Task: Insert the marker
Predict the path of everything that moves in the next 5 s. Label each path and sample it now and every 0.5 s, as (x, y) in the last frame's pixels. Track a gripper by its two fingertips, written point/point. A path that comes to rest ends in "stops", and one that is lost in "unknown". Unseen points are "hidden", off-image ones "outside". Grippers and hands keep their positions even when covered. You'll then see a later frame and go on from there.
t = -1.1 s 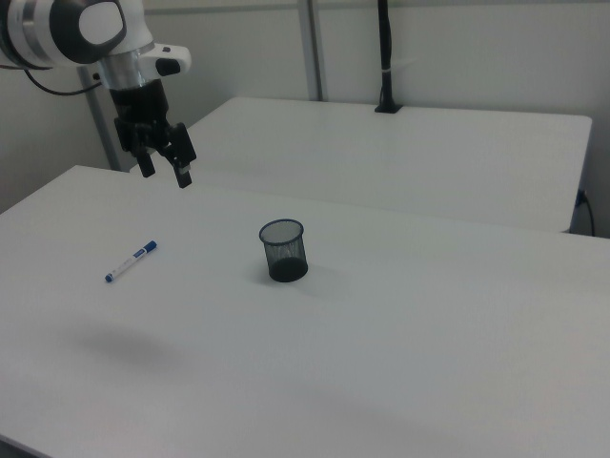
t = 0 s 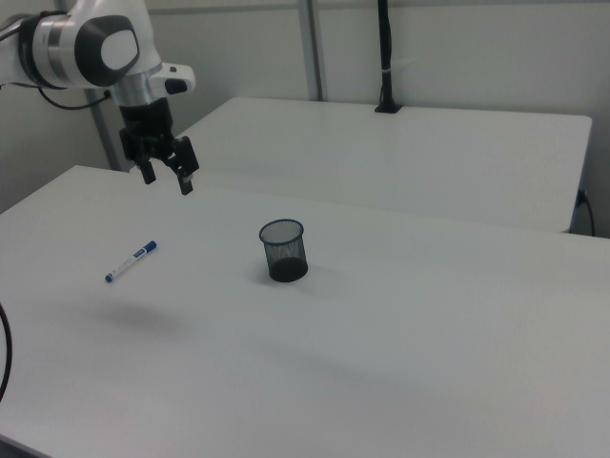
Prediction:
blue and white marker: (132, 261) (132, 261) (132, 261) (132, 262) (132, 262) (136, 261) (142, 258) (201, 234) (268, 207) (301, 197) (286, 209)
gripper: (188, 192)/(154, 182) (161, 207)/(133, 195) (152, 230)/(127, 221) (158, 253)/(140, 247) (153, 251)/(148, 249) (158, 253)/(148, 250) (160, 250)/(156, 248) (222, 182)/(218, 180) (306, 156)/(301, 153) (322, 180)/(317, 178) (302, 193)/(297, 191)

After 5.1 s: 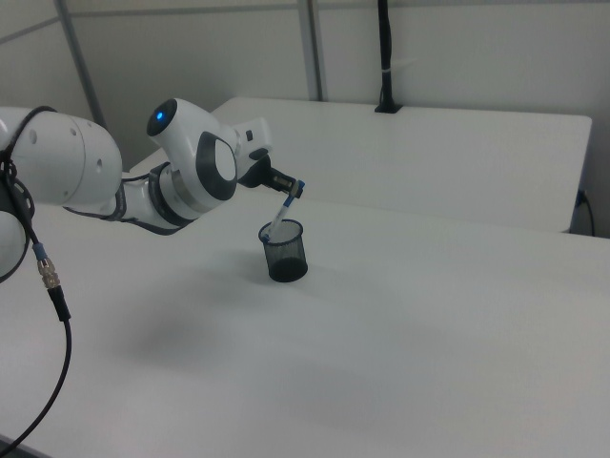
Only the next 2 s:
blue and white marker: (284, 211) (285, 223) (286, 236) (287, 241) (287, 241)
gripper: (301, 193)/(295, 191) (305, 190)/(290, 185) (308, 180)/(289, 173) (268, 173)/(248, 164) (203, 182)/(170, 177)

